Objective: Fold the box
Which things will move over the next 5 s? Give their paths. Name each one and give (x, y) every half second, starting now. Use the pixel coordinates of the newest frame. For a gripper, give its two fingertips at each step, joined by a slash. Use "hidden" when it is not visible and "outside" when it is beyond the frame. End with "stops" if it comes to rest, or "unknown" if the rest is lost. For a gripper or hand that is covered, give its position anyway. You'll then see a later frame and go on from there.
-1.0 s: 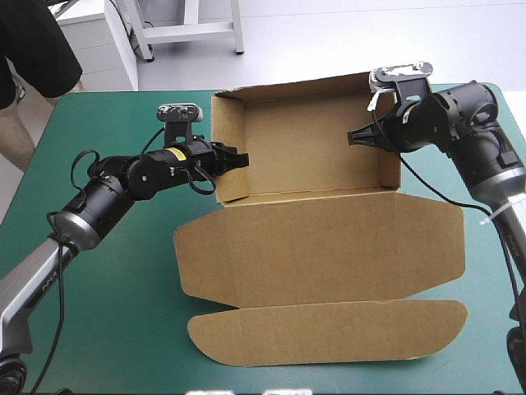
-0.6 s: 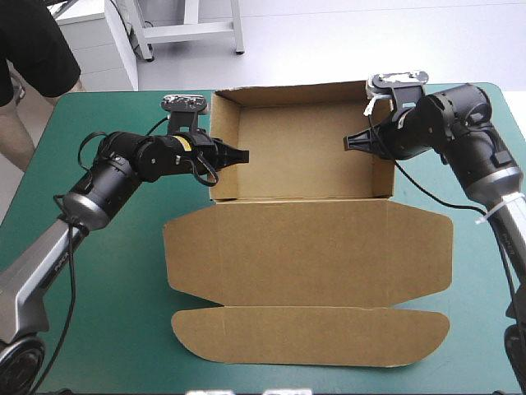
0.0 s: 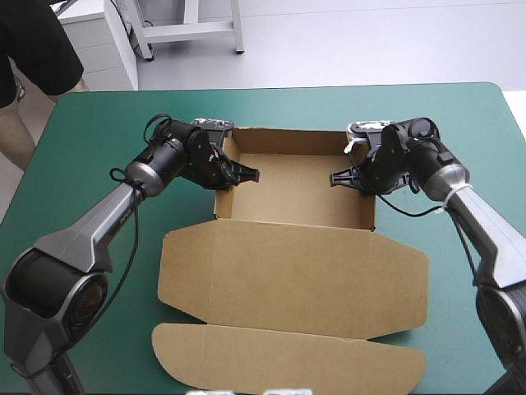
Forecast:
brown cardboard box: (293, 266) (291, 272) (291, 272) (291, 270) (291, 270) (291, 270) (291, 270) (291, 270) (348, 253) (407, 236) (454, 222)
left gripper: (224, 186)/(229, 188) (224, 194)/(230, 196) (228, 187)/(234, 188) (234, 171)/(241, 172) (210, 148)/(217, 149) (175, 170)/(181, 172) (137, 222)/(143, 224) (99, 274)/(106, 276) (98, 276)/(104, 278) stops
right gripper: (362, 193)/(367, 193) (358, 202)/(363, 202) (350, 194)/(356, 194) (339, 179)/(347, 179) (351, 161)/(358, 161) (354, 165)/(365, 166) (347, 184)/(366, 185) (341, 203)/(367, 205) (406, 187)/(423, 189) (473, 171)/(480, 173) (524, 157)/(524, 159)

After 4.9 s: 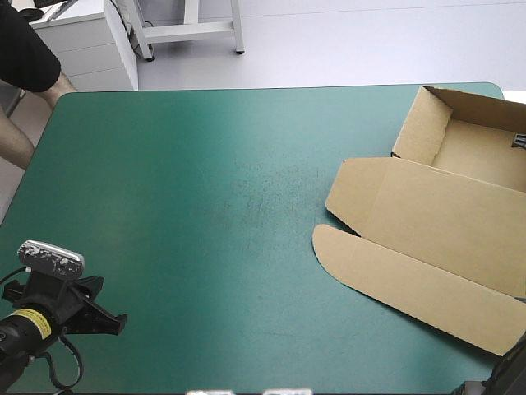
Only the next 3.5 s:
left gripper: (96, 277)/(103, 280) (97, 275)/(103, 277) (97, 272)/(103, 275) (94, 275)/(100, 277) (90, 280)/(96, 282) (89, 292)/(96, 294) stops
right gripper: (524, 158)/(524, 160) (524, 152)/(524, 155) (524, 146)/(524, 150) (487, 190)/(495, 191) (445, 244)/(452, 242) (440, 276)/(446, 274) (442, 290)/(449, 288) (441, 294)/(448, 292)

